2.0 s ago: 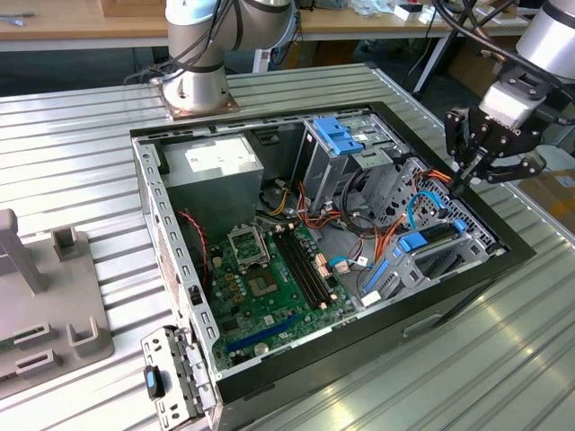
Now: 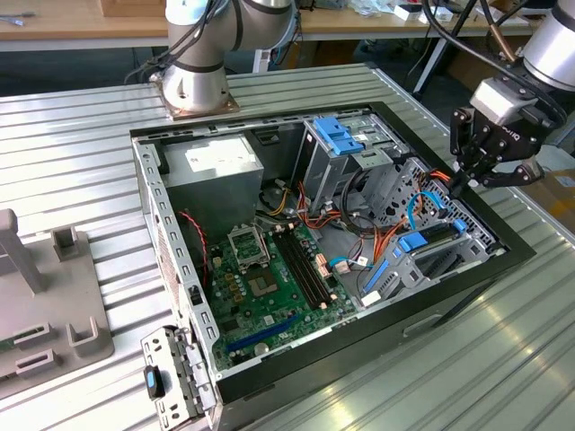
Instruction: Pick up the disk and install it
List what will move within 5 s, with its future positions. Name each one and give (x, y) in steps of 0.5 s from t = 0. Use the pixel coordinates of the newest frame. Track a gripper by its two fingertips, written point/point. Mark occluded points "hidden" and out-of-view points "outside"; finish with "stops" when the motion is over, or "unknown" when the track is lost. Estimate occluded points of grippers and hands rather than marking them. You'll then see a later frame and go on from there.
black SATA power connector with orange and red wires: (452, 193) (448, 198) (445, 203) (442, 208) (439, 212) (438, 215) stops
gripper: (457, 187)/(461, 191) (455, 192)/(459, 196) (447, 199)/(450, 203) (447, 205)/(450, 209) (443, 211)/(447, 215) (442, 215)/(446, 219) (442, 217)/(446, 221) stops

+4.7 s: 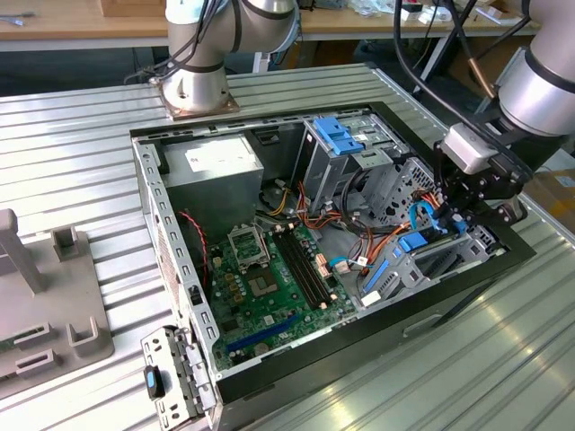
black SATA power connector with orange and red wires: (438, 218) (436, 219) (433, 218) (430, 215) (429, 211) (431, 205) (435, 201) (440, 201) (443, 203) (442, 208) (440, 211)
gripper: (444, 218)/(448, 222) (444, 220)/(447, 224) (438, 219)/(442, 223) (436, 215)/(439, 219) (434, 209)/(438, 213) (437, 206)/(441, 211) (442, 201)/(446, 205) (452, 197)/(455, 201) (449, 203)/(453, 207) (448, 206)/(451, 210) (446, 210)/(449, 214)

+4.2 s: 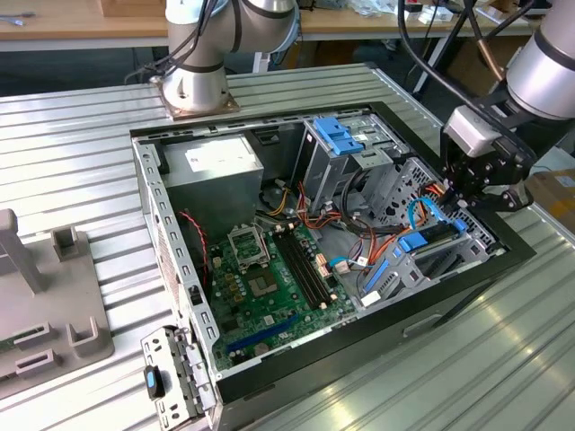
black SATA power connector with orange and red wires: (443, 206) (441, 209) (439, 212) (437, 215) (437, 215) (437, 215) (437, 215) stops
gripper: (449, 204)/(452, 208) (447, 208)/(450, 212) (443, 211)/(446, 215) (443, 214)/(446, 218) (443, 214)/(446, 218) (443, 214)/(446, 218) (443, 214)/(446, 218) (443, 216)/(447, 220) stops

